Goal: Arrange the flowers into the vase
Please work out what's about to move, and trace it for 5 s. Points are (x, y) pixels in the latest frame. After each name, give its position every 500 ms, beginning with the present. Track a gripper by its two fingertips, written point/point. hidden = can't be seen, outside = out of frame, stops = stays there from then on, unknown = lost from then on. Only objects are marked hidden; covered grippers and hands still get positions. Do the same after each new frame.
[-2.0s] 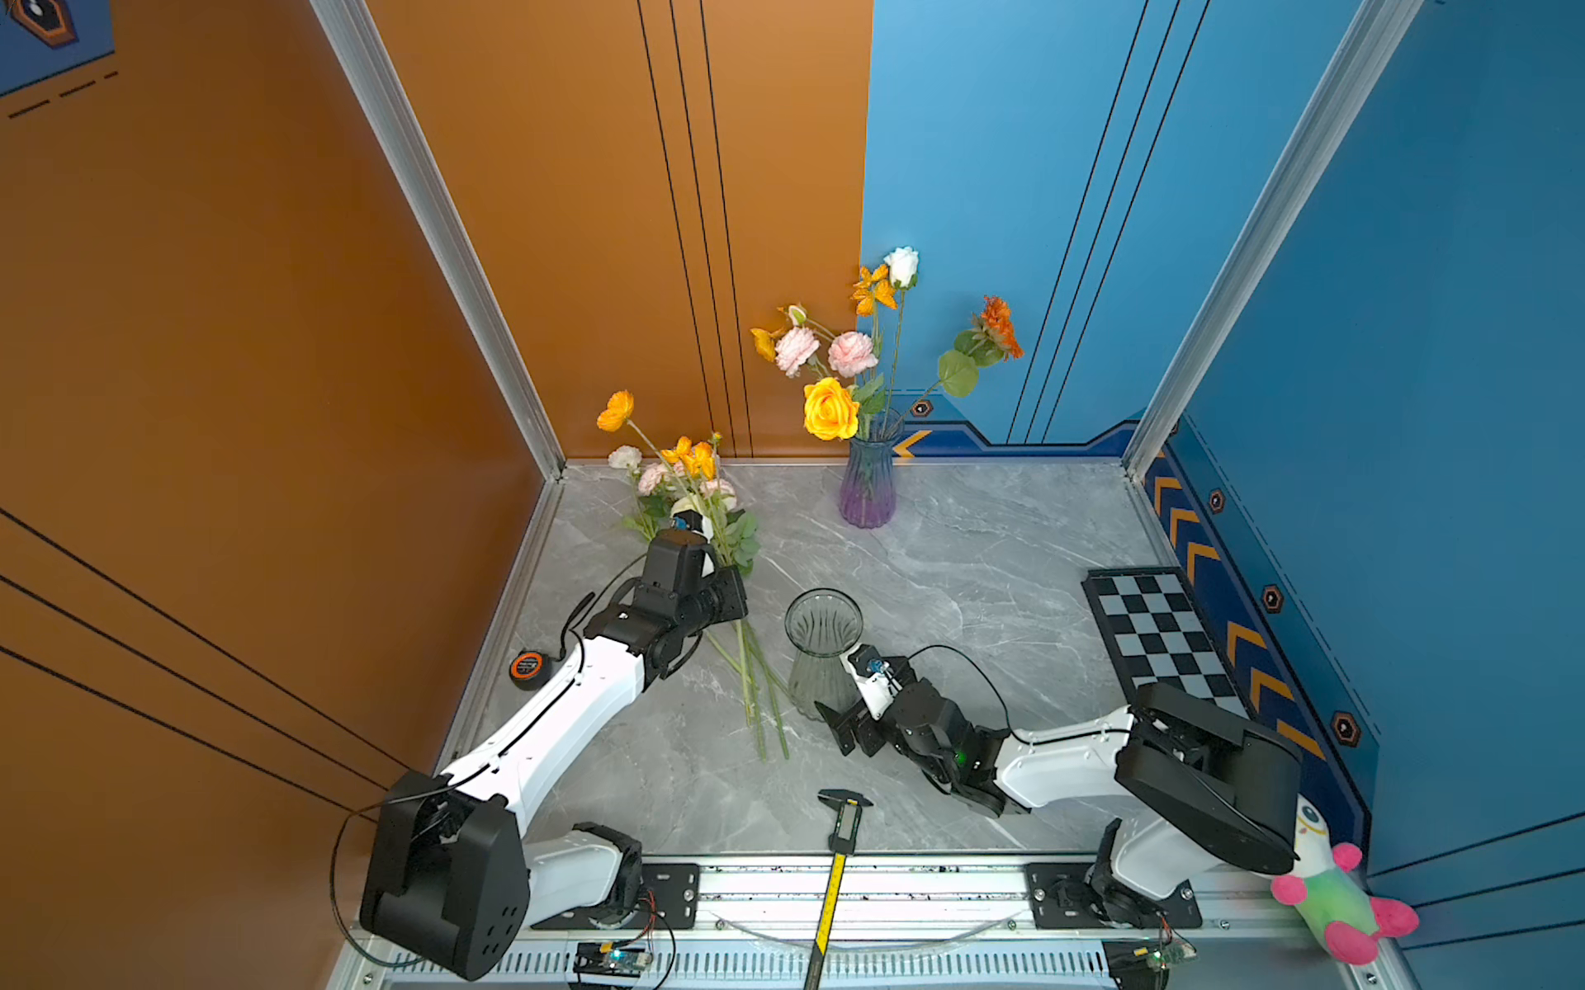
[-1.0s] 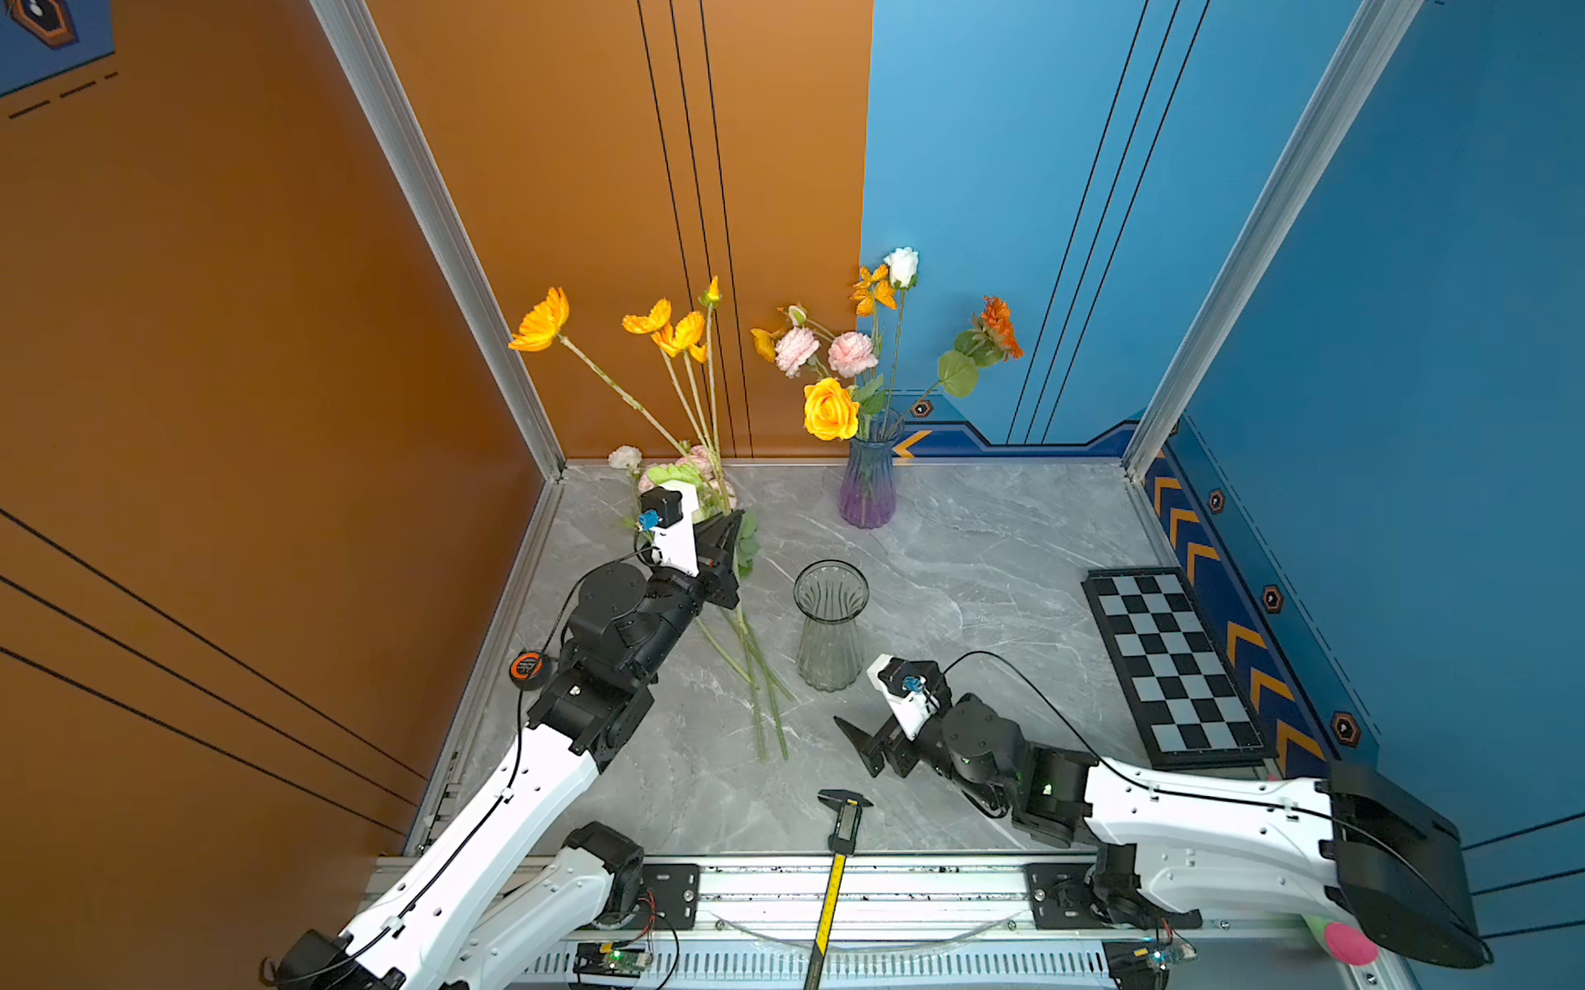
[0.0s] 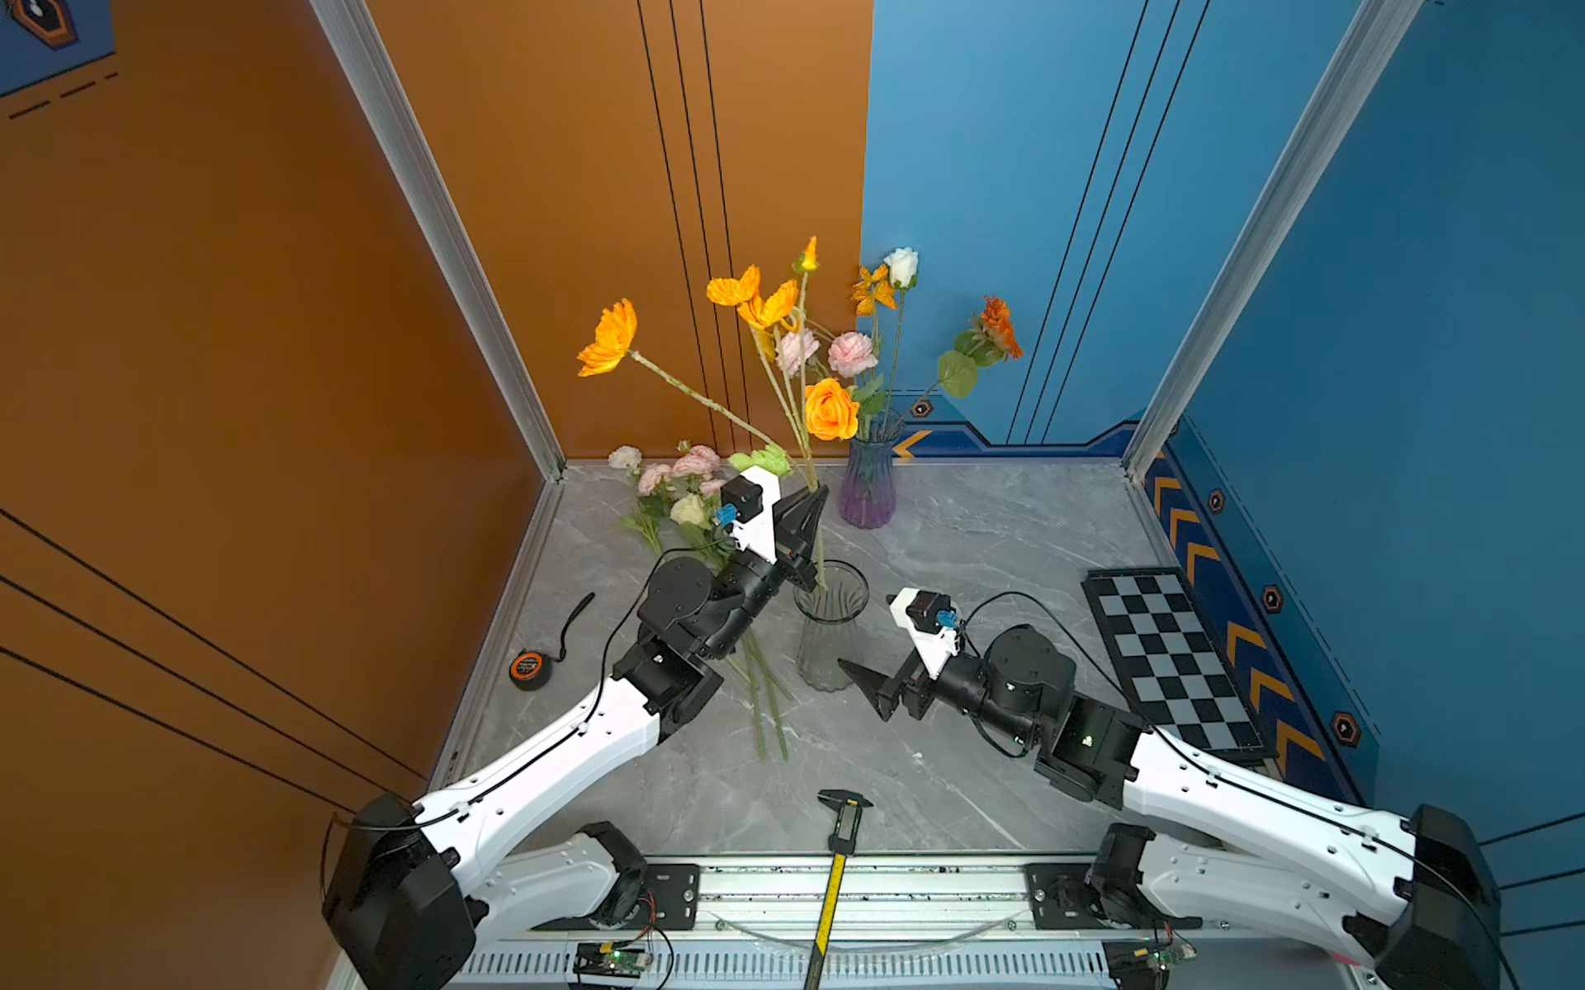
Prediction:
orange poppy stem: (755, 396) (839, 452) (884, 489) (918, 539) (935, 565) (931, 556) stops
white poppy stem: (674, 557) (674, 557) (674, 557) (674, 557) (674, 557) (674, 557) (674, 557) (672, 554) (649, 541) (613, 521) (602, 456)
cream rose stem: (733, 604) (733, 604) (733, 604) (733, 604) (733, 604) (733, 604) (733, 604) (735, 602) (736, 614) (735, 634) (733, 639)
robot's left gripper: (822, 487)/(827, 490) (868, 543)/(873, 547) (866, 572)/(874, 580) (842, 567)/(863, 589) (706, 551)/(737, 553) (674, 609)/(694, 598) (676, 595)/(693, 584) (684, 597)/(688, 595) (657, 589)/(660, 588) (618, 578)/(622, 577) (608, 549)/(612, 548)
robot's right gripper: (840, 661)/(886, 601) (842, 658)/(886, 599) (835, 664)/(878, 606) (833, 669)/(875, 609) (821, 702)/(862, 633) (764, 716)/(805, 647) (764, 712)/(805, 644) (768, 703)/(809, 637) (777, 690)/(820, 627) stops

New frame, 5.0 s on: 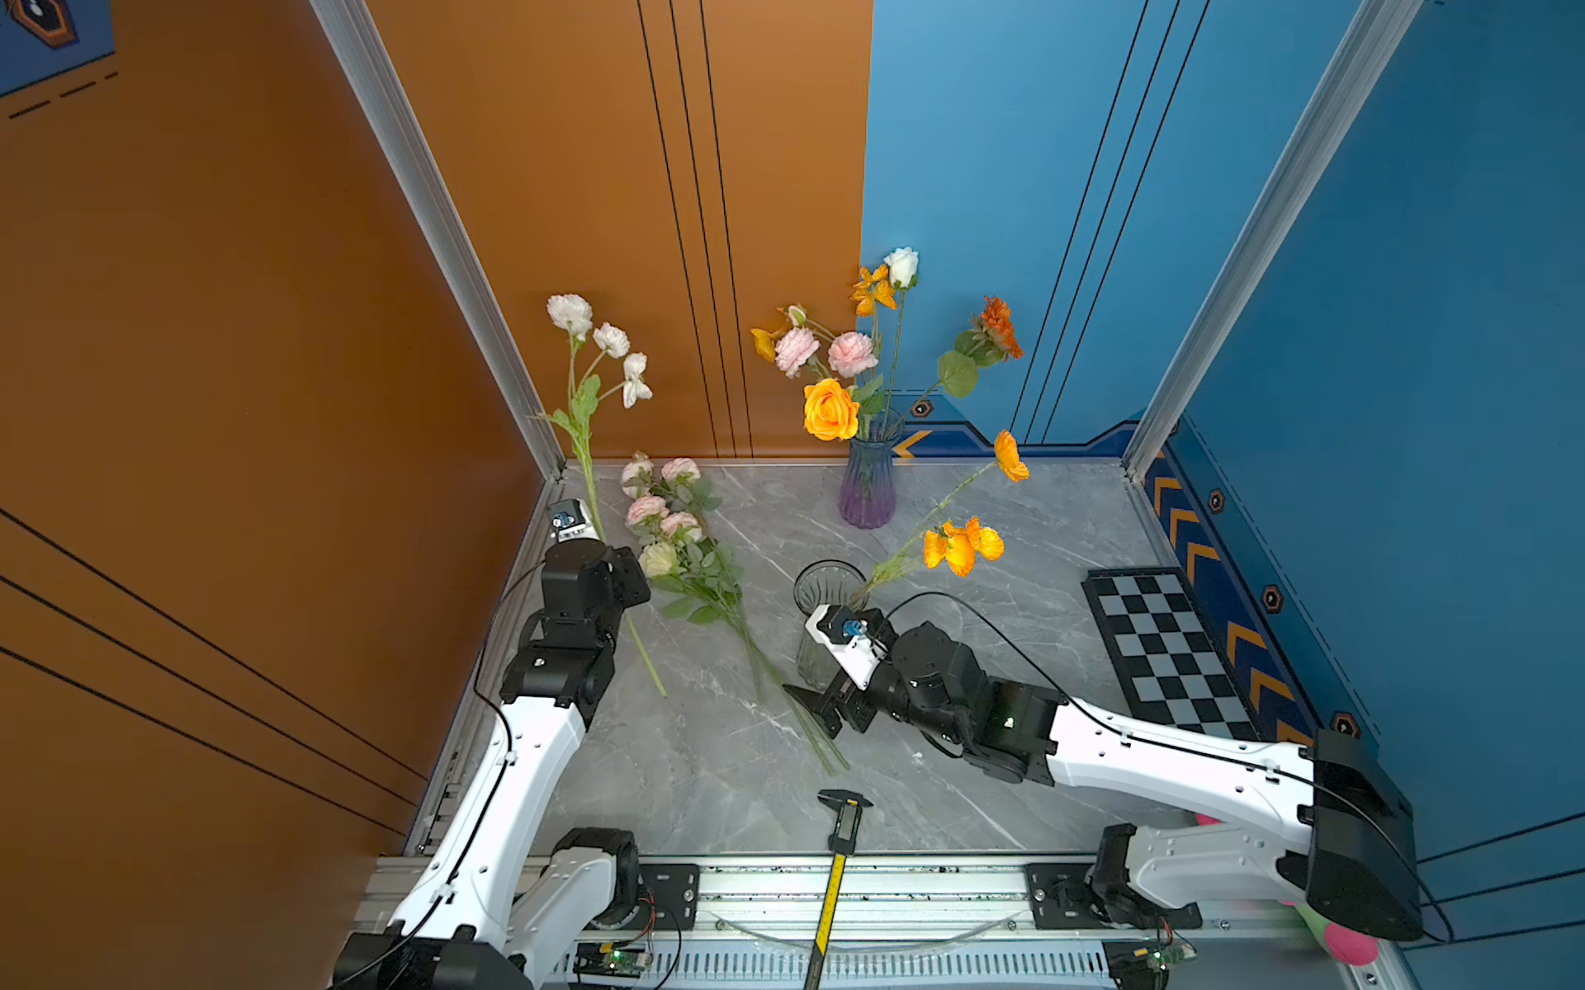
white poppy stem: (602, 463) (597, 364) (686, 357) (774, 349) (814, 384) (829, 422) (822, 448) (807, 455) stops
robot's left gripper: (608, 552)/(612, 551) (632, 496)/(636, 495) (722, 445)/(726, 445) (795, 486)/(799, 487) (807, 535)/(810, 536) (820, 556)/(824, 557) (814, 559)/(826, 563) (801, 551)/(831, 560) (694, 512)/(734, 511) (695, 554)/(711, 547) (705, 524)/(716, 517)
robot's right gripper: (787, 686)/(829, 624) (814, 668)/(860, 606) (838, 656)/(888, 597) (850, 658)/(900, 600) (827, 673)/(871, 613) (824, 664)/(868, 604) (823, 661)/(867, 601) (820, 659)/(865, 600) (814, 667)/(858, 605) (781, 699)/(821, 630) (739, 671)/(788, 609)

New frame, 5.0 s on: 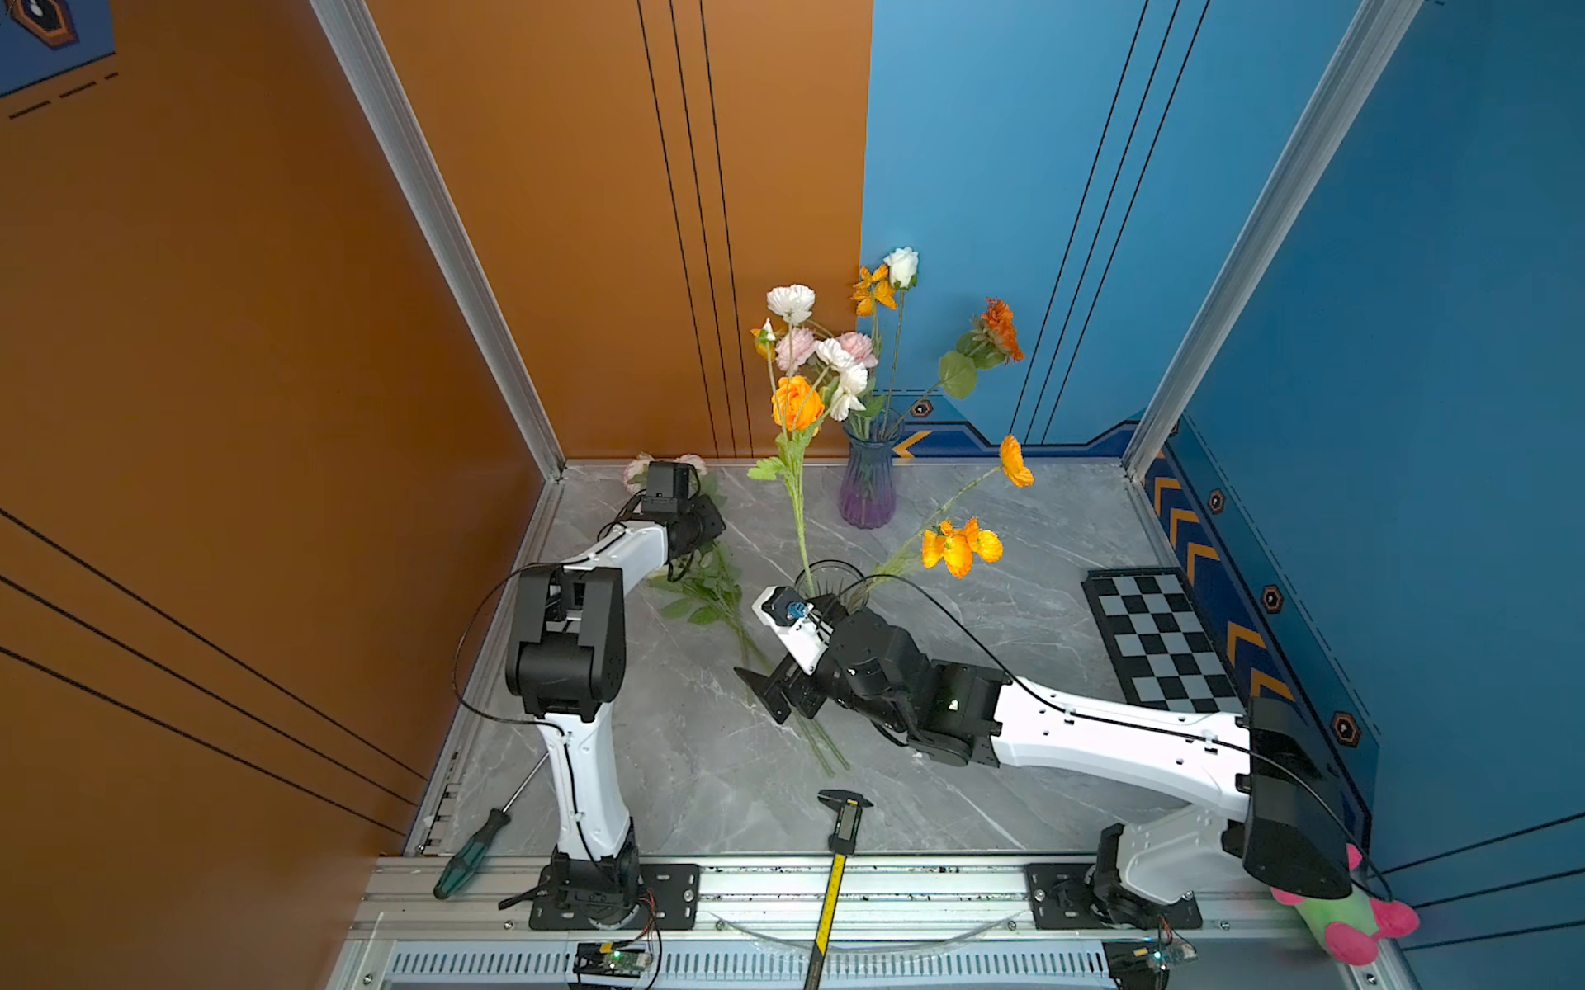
pale pink peony stem: (698, 567) (698, 567) (698, 567) (692, 545) (677, 506) (604, 435) (557, 376) (553, 340) (705, 358) (801, 423) (817, 495)
robot's left gripper: (705, 526)/(717, 520) (706, 539)/(717, 533) (712, 534)/(718, 531) (709, 515)/(711, 513) (700, 496)/(703, 495) (657, 478)/(660, 477) (668, 415)/(672, 415) (670, 390)/(673, 390) (782, 423)/(785, 424) (841, 491)/(844, 495) (853, 549)/(861, 565)
robot's right gripper: (738, 669)/(787, 608) (734, 667)/(784, 609) (738, 663)/(787, 606) (740, 666)/(789, 609) (778, 678)/(827, 619) (817, 662)/(871, 602) (826, 654)/(882, 595) (820, 652)/(874, 595) stops

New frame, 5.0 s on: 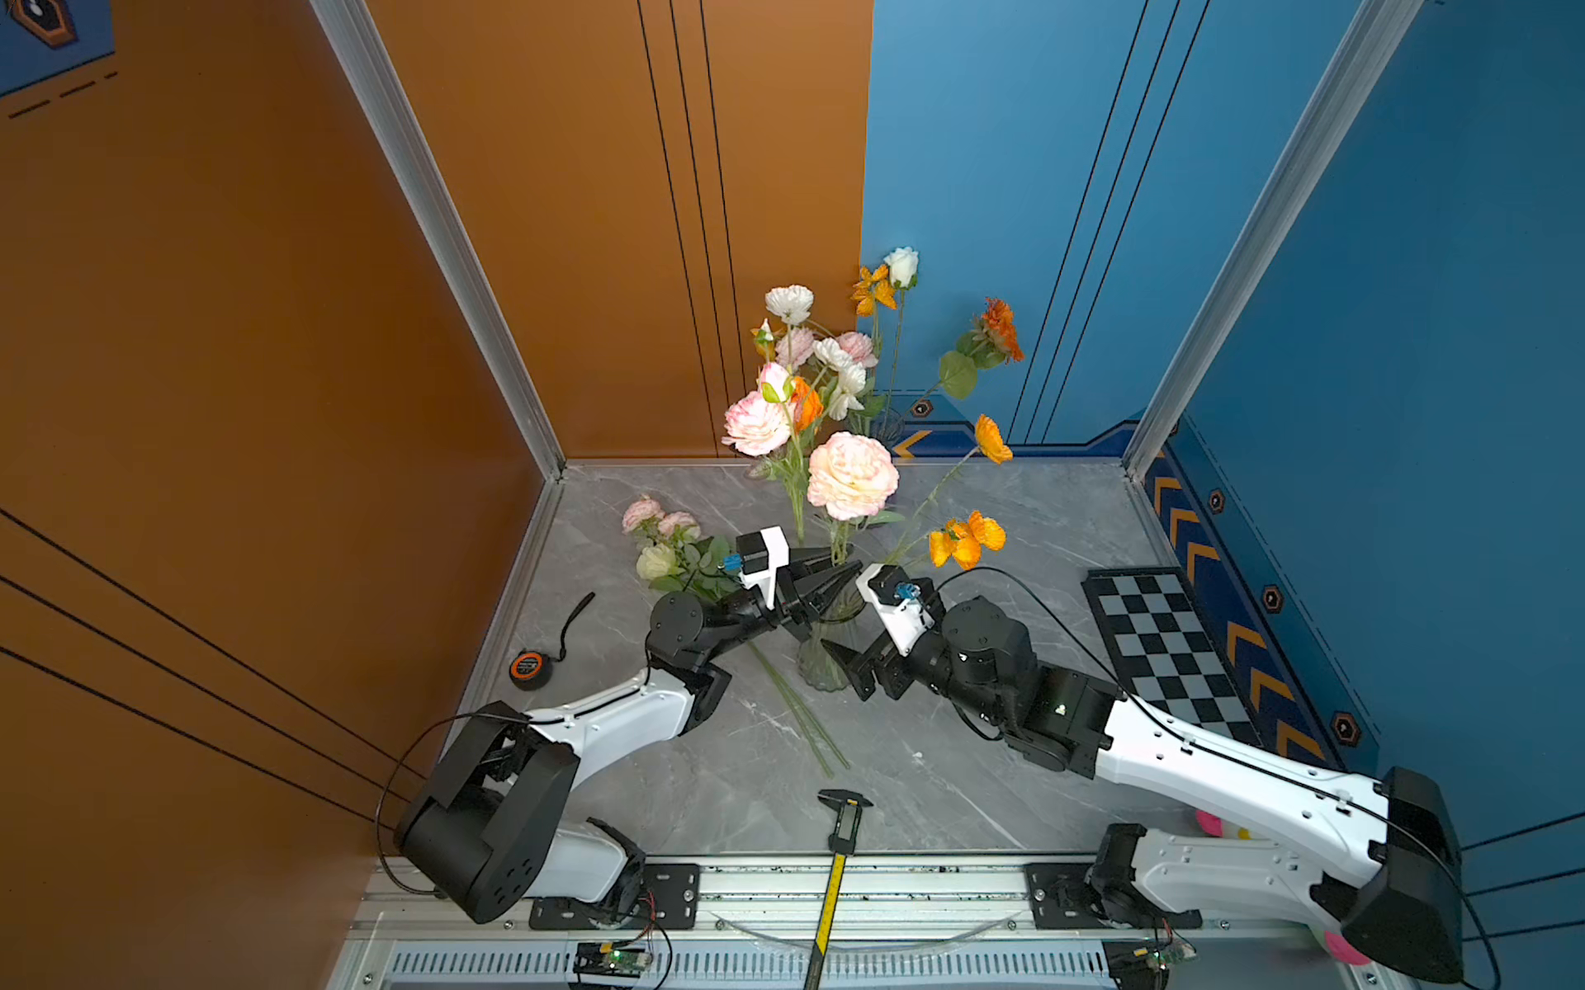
pale pink peony stem: (817, 495) (797, 668) (731, 676) (728, 676) (748, 695) stops
cream rose stem: (733, 639) (733, 639) (733, 639) (733, 639) (733, 639) (733, 639) (733, 639) (733, 640) (709, 610) (674, 564) (638, 518)
pink rose spray with bud: (726, 614) (726, 614) (726, 614) (726, 614) (726, 614) (726, 614) (726, 614) (727, 614) (731, 603) (736, 588) (741, 572)
robot's left gripper: (853, 549)/(861, 564) (820, 541)/(846, 599) (808, 568)/(835, 626) (798, 594)/(829, 650) (767, 606)/(809, 645) (710, 623)/(725, 611) (741, 643)/(751, 630) (748, 639)/(749, 637) (735, 631)/(736, 629) (696, 601)/(697, 600) (681, 595)/(683, 594)
robot's right gripper: (824, 642)/(876, 588) (831, 651)/(884, 595) (860, 657)/(915, 604) (868, 653)/(923, 603) (870, 677)/(923, 624) (829, 735)/(874, 678) (811, 738)/(857, 681) (815, 729)/(863, 672) (816, 726)/(863, 669) (804, 729)/(849, 672) (782, 732)/(824, 673)

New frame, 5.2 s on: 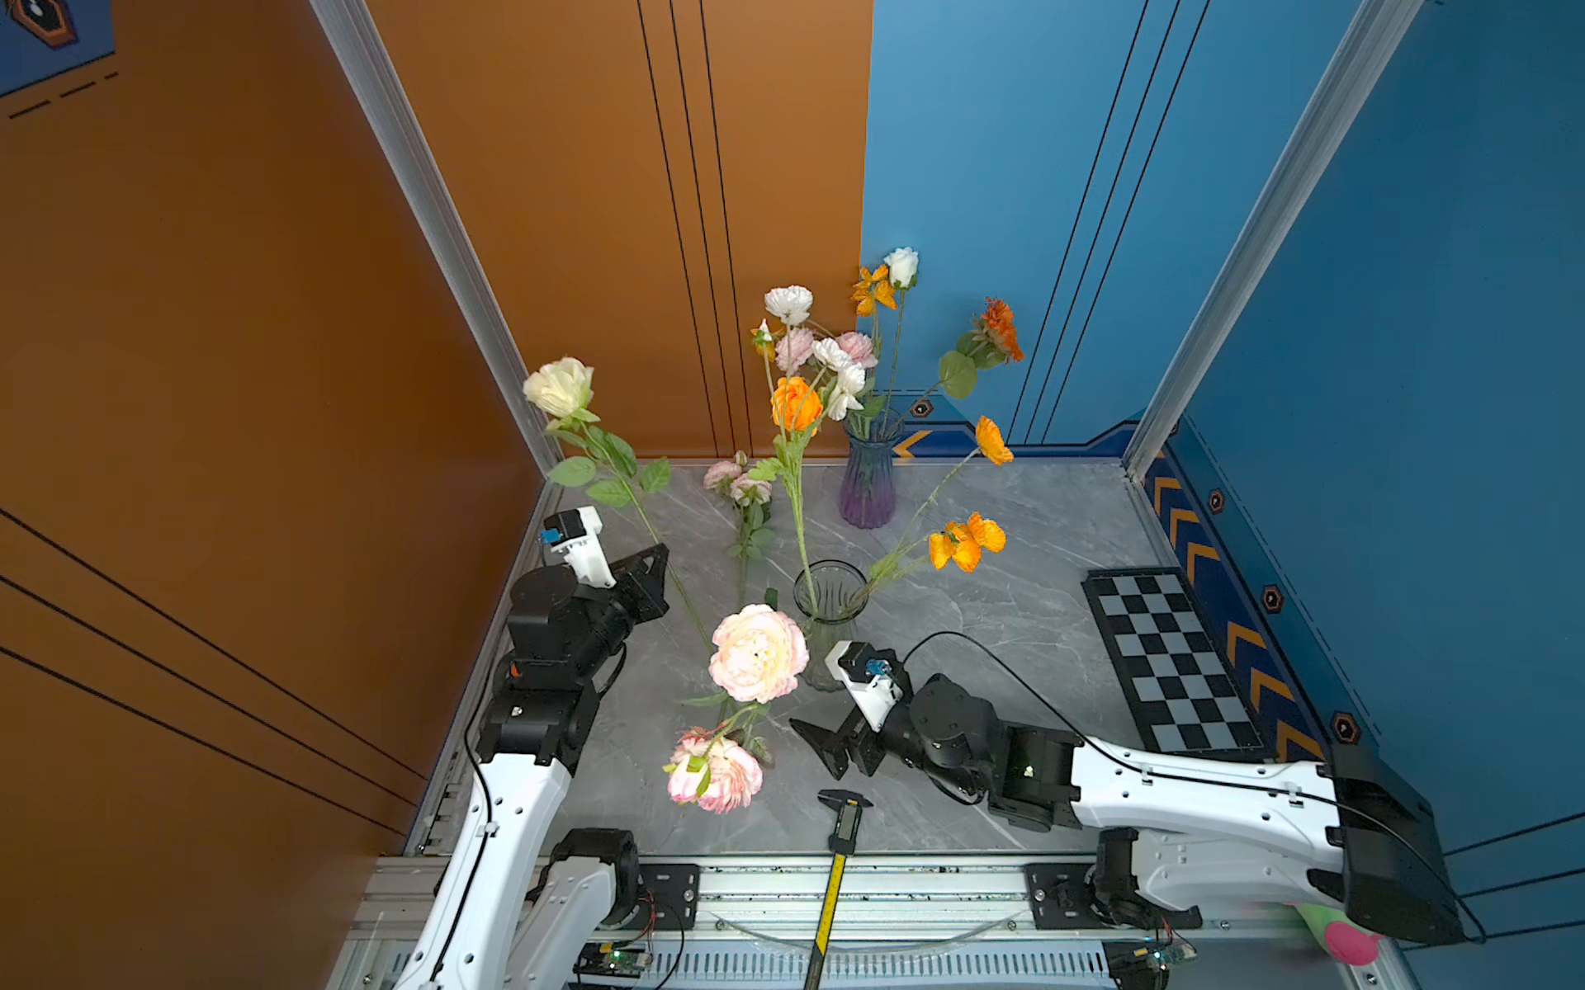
cream rose stem: (627, 502) (543, 382) (586, 369) (706, 414) (761, 464) (786, 491) (789, 502) stops
robot's left gripper: (662, 550)/(664, 549) (624, 431)/(626, 431) (677, 422)/(679, 422) (767, 478)/(770, 479) (809, 510)/(811, 512) (827, 537)/(829, 538) (824, 545)/(833, 552) (813, 537)/(831, 553) (747, 536)/(775, 542) (723, 579)/(739, 575) (740, 570)/(754, 568)
robot's right gripper: (793, 721)/(838, 661) (842, 689)/(894, 635) (852, 675)/(905, 623) (854, 671)/(907, 619) (849, 661)/(899, 612) (848, 656)/(898, 608) (847, 657)/(896, 609) (848, 656)/(898, 608) (850, 655)/(900, 606) (838, 677)/(886, 623) (830, 688)/(876, 633)

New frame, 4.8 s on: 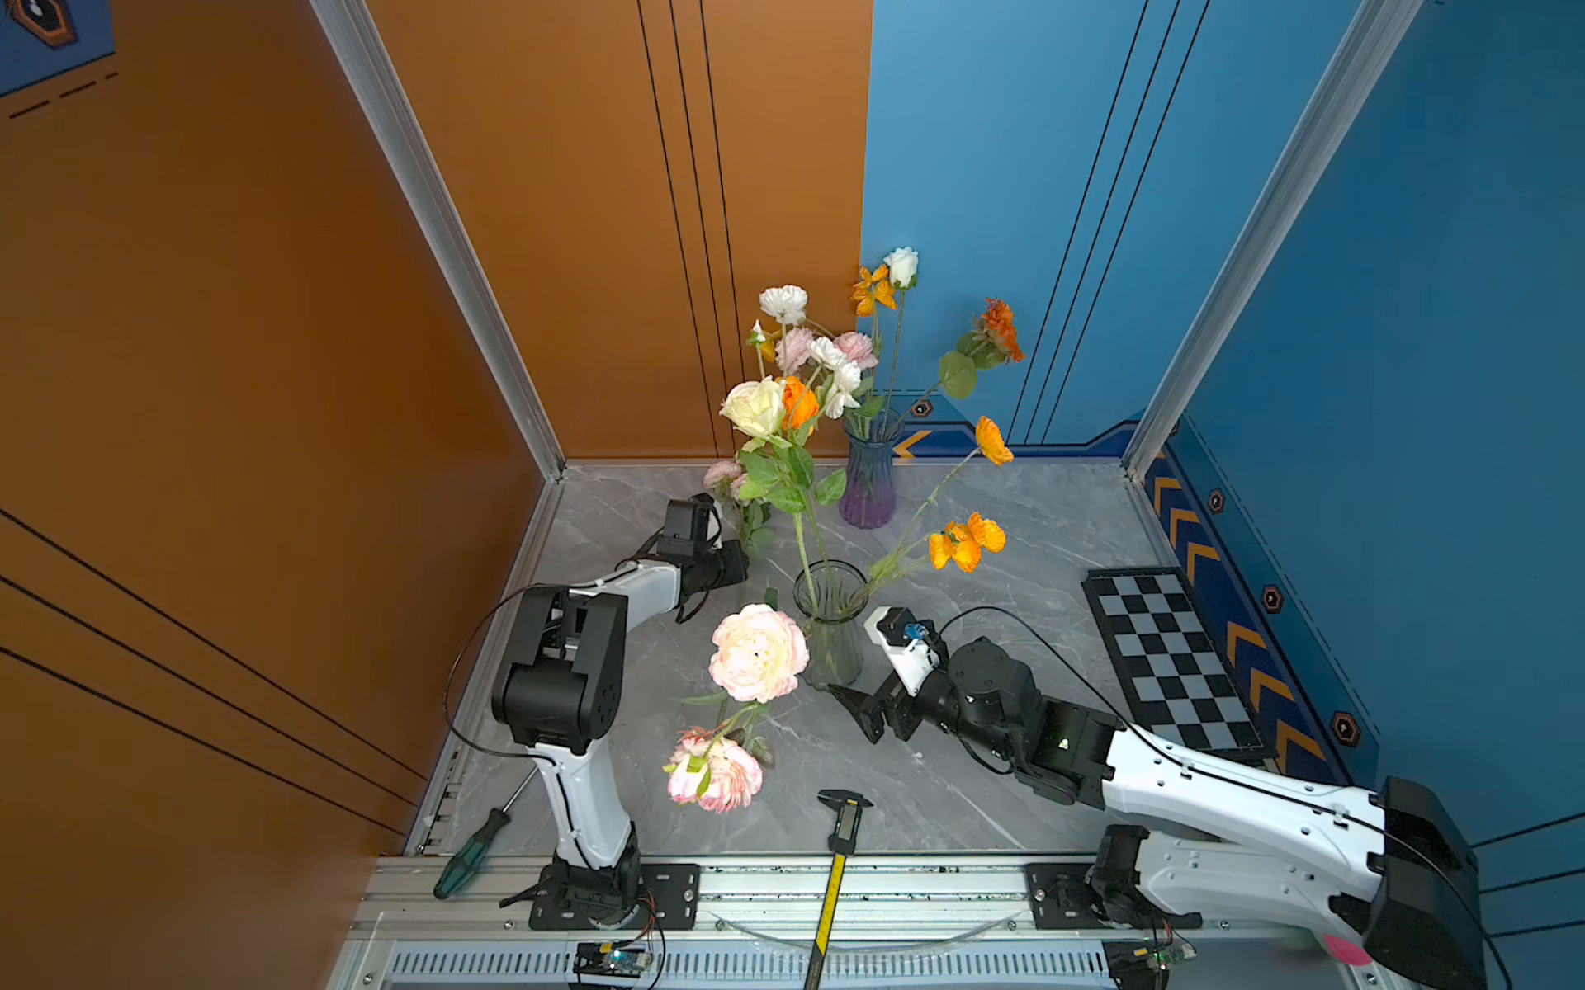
pink rose spray with bud: (743, 567) (743, 567) (742, 571) (735, 569) (708, 544) (680, 520) (667, 469) (638, 370) (610, 318) (663, 358) (715, 398)
robot's left gripper: (735, 565)/(749, 561) (743, 580)/(757, 578) (742, 584)/(756, 582) (735, 582)/(751, 581) (743, 582)/(750, 581) (724, 572)/(726, 572) (656, 529)/(659, 529) (673, 453)/(678, 455) (705, 411)/(708, 414) (724, 436)/(726, 439) (769, 477)/(771, 480)

